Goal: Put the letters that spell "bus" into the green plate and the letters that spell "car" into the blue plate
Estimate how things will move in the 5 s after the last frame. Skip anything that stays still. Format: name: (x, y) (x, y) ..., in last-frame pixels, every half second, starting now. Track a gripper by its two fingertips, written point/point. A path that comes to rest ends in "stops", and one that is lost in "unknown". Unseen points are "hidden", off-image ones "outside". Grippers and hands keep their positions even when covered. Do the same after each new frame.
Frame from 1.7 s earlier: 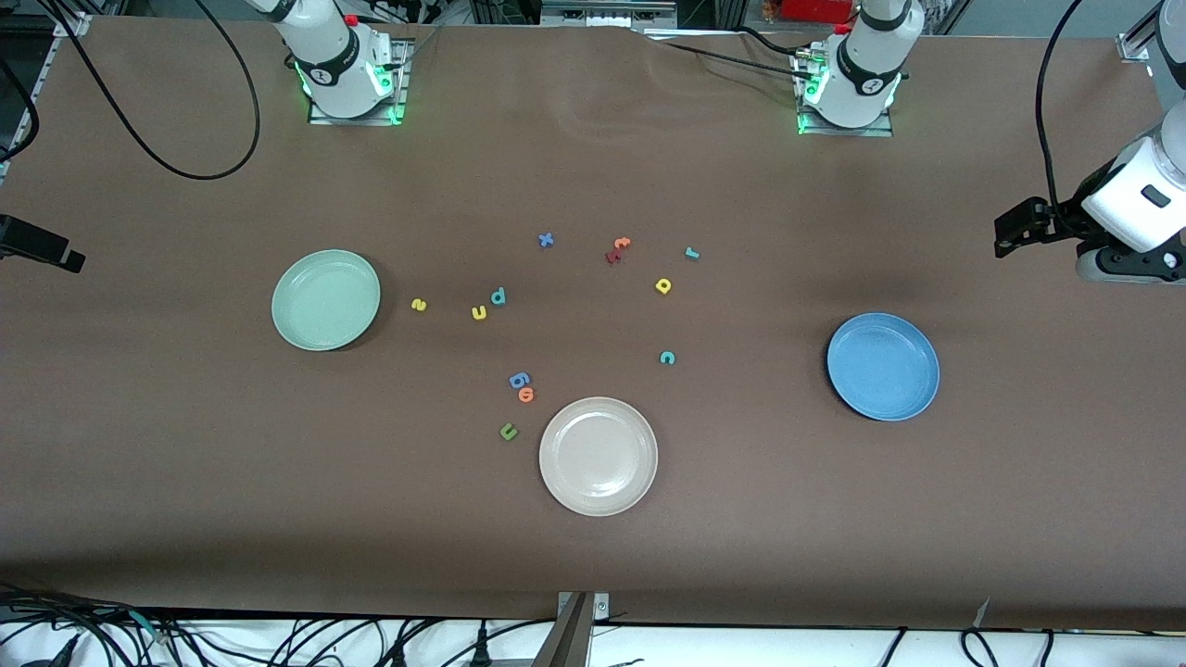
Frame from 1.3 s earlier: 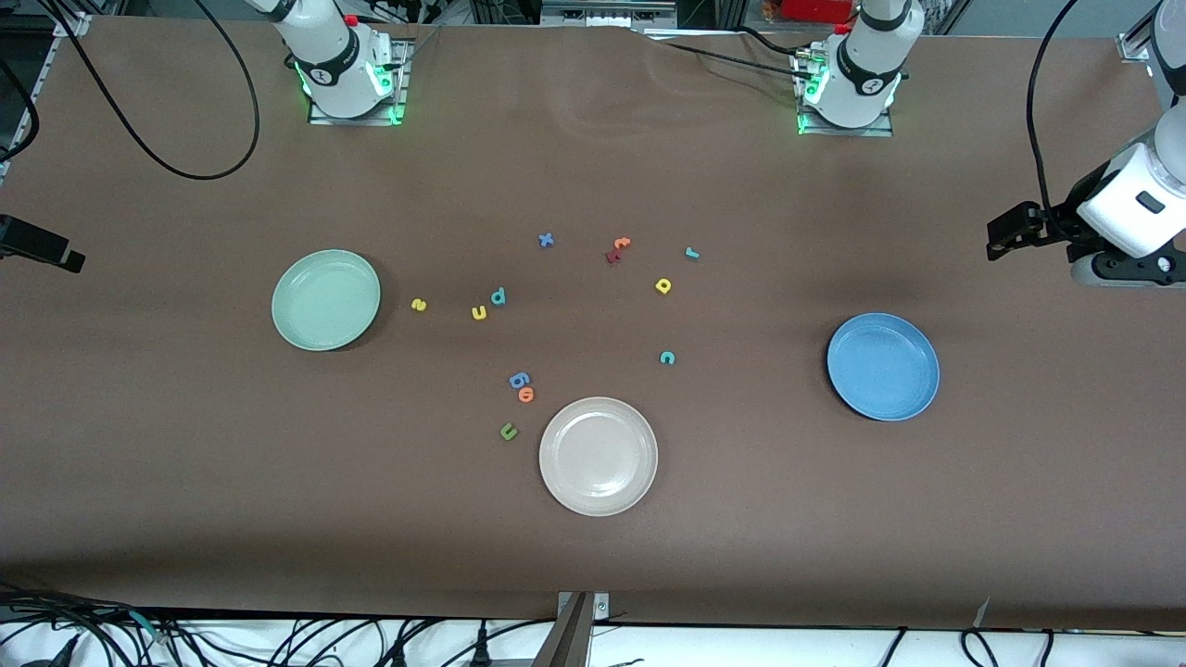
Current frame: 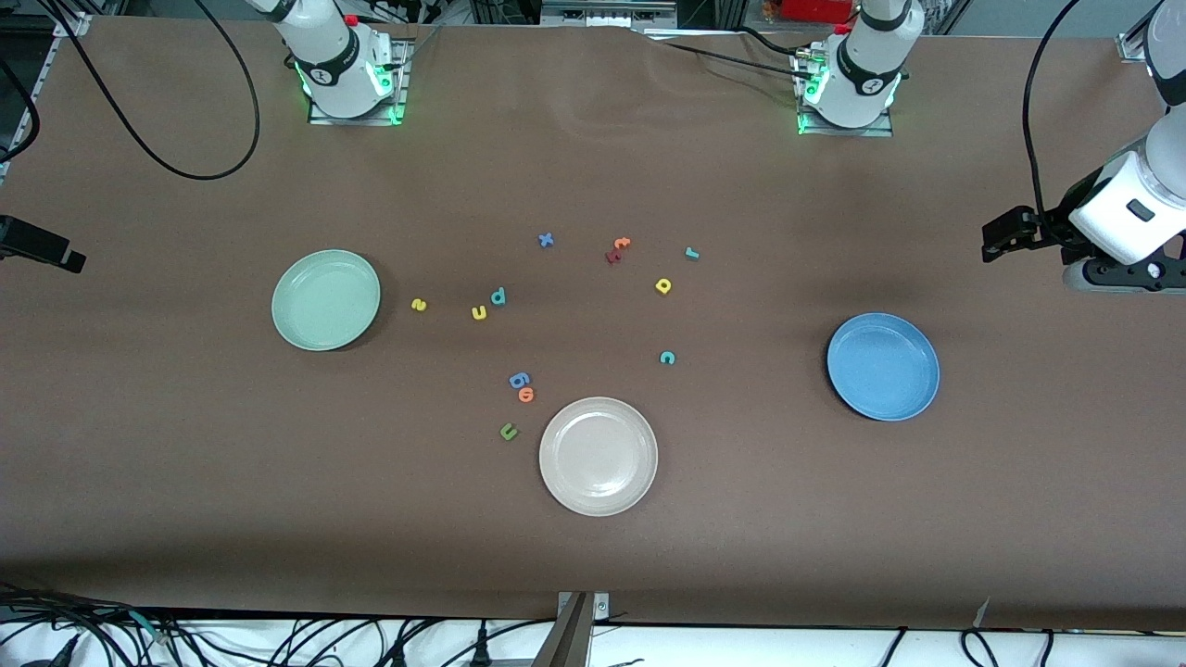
robot's left gripper: (986, 254)/(1059, 256) (987, 254)/(1060, 257) (987, 255)/(1060, 257) (982, 255)/(1054, 258) (979, 256)/(1051, 258) (959, 257)/(1028, 261) (891, 266)/(953, 275) (819, 291)/(879, 293) (754, 317)/(809, 313) (704, 334)/(756, 332) (678, 340)/(727, 339)
robot's right gripper: (10, 253)/(80, 265) (10, 253)/(80, 265) (29, 254)/(98, 268) (92, 265)/(159, 280) (168, 276)/(235, 291) (286, 283)/(347, 300) (384, 288)/(437, 305) (451, 297)/(496, 312) (455, 307)/(495, 318) (456, 314)/(495, 323) (461, 316)/(489, 323)

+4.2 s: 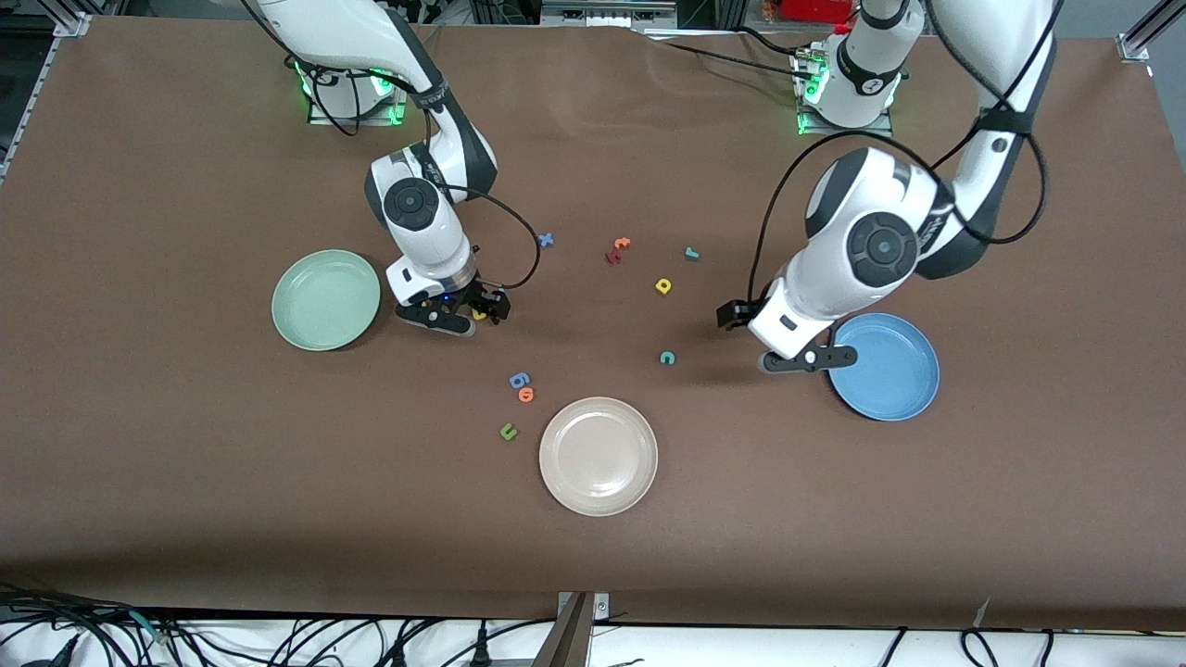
robot's left gripper: (730, 323)/(784, 319) (690, 338)/(741, 337) (669, 347)/(719, 346) (653, 359)/(701, 358) (653, 360)/(695, 359) (650, 356)/(688, 355) (652, 357)/(686, 355) (652, 357)/(677, 354) (653, 357)/(672, 355) (655, 357)/(669, 356) (684, 363)/(699, 361)
robot's right gripper: (456, 311)/(495, 320) (457, 314)/(494, 323) (464, 318)/(485, 323) (464, 318)/(485, 323) (465, 317)/(486, 323) (466, 317)/(486, 322) (473, 317)/(485, 320) (430, 300)/(443, 304) (306, 294)/(320, 297) (301, 305)/(314, 306) (300, 305)/(327, 307)

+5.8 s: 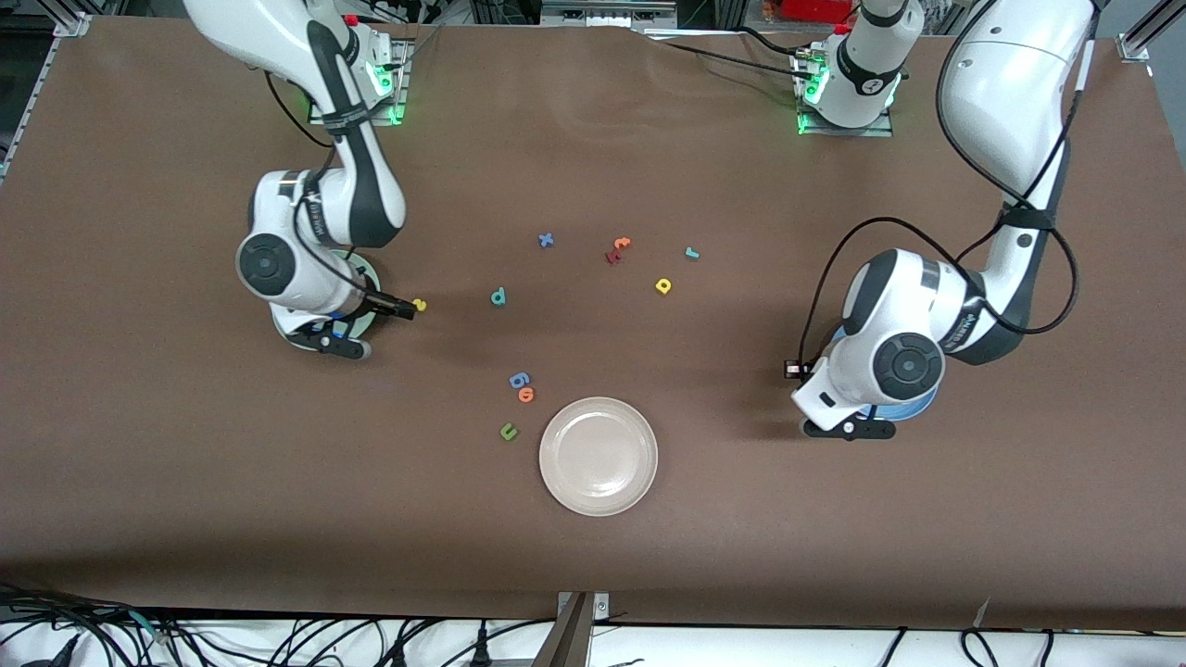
yellow letter s: (419, 304) hidden hidden hidden hidden hidden hidden hidden hidden (339, 293) (339, 293)
robot's left gripper: (805, 370)/(821, 370) (847, 369)/(863, 370) (850, 364)/(865, 366) (846, 354)/(872, 358) (785, 331)/(835, 336) (705, 289)/(753, 294) (658, 279)/(705, 282) (651, 286)/(696, 287) (646, 284)/(682, 285) (649, 283)/(676, 285) (653, 284)/(671, 285)
robot's right gripper: (361, 299)/(407, 312) (390, 299)/(432, 315) (401, 299)/(441, 315) (417, 307)/(431, 312) (419, 302)/(431, 307) (354, 289)/(367, 295) (328, 286)/(340, 292) (323, 287)/(348, 298) (378, 286)/(419, 309) (450, 282)/(487, 308) (481, 286)/(514, 313)

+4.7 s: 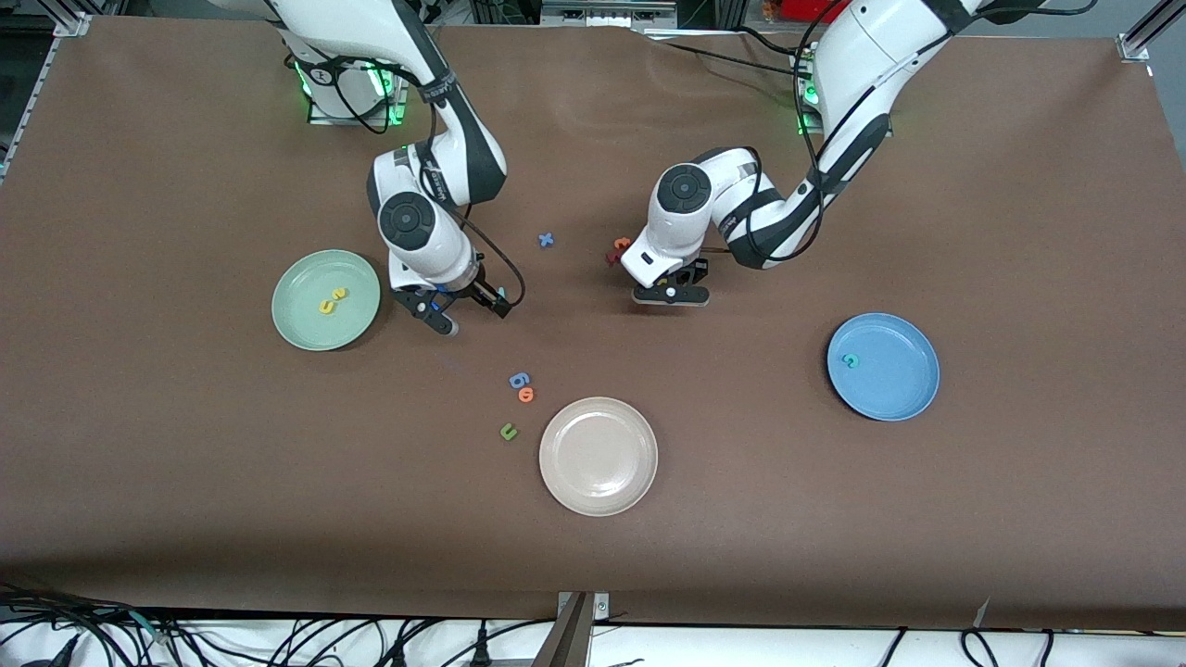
robot's left gripper: (651, 284)/(674, 285) (654, 284)/(670, 285) (656, 290)/(672, 290) (698, 312)/(714, 312) (772, 334)/(789, 336) (832, 346)/(849, 351) (867, 350)/(886, 359) (830, 344)/(874, 368) (740, 322)/(786, 335) (696, 287)/(741, 293) (671, 261)/(716, 263)
robot's right gripper: (463, 283)/(499, 310) (483, 287)/(516, 314) (491, 290)/(514, 308) (498, 295)/(509, 304) (486, 291)/(497, 300) (372, 269)/(386, 278) (305, 279)/(320, 285) (294, 282)/(308, 286) (280, 280)/(314, 290) (231, 276)/(279, 289) (184, 260)/(238, 274)

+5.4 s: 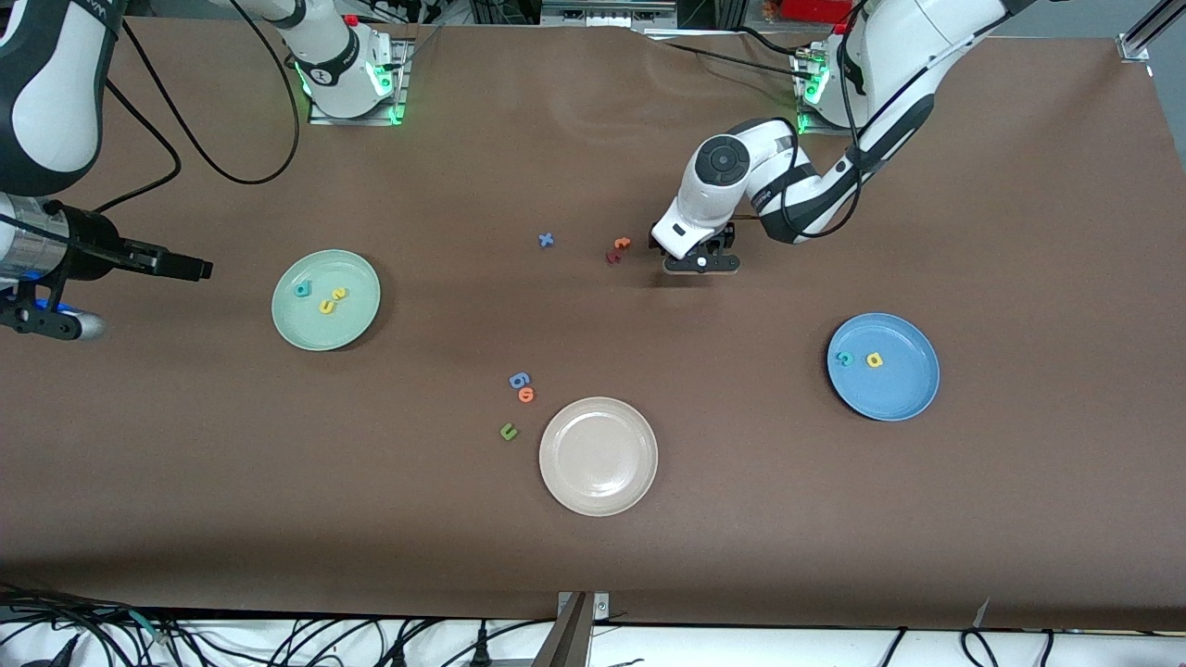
robot's right gripper: (147, 254)/(207, 269) (83, 239)/(153, 252) (66, 244)/(140, 252) (81, 252)/(155, 258) (72, 257)/(146, 264) stops

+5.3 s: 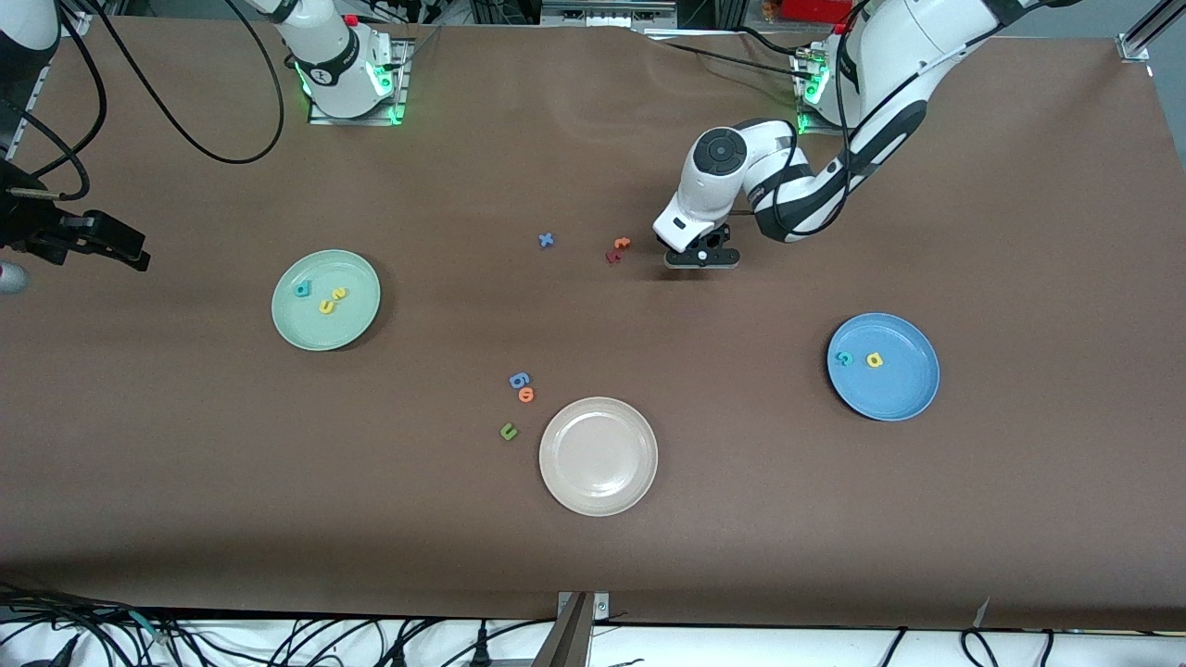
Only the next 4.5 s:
robot's left gripper: (681, 251)/(690, 251) (681, 251)/(690, 251) (701, 263)/(709, 263) (746, 291)/(756, 291) (838, 320)/(848, 321) (894, 334)/(904, 335) (888, 347)/(903, 349) (891, 349)/(940, 357) (936, 335)/(995, 339) (969, 305)/(1037, 304)

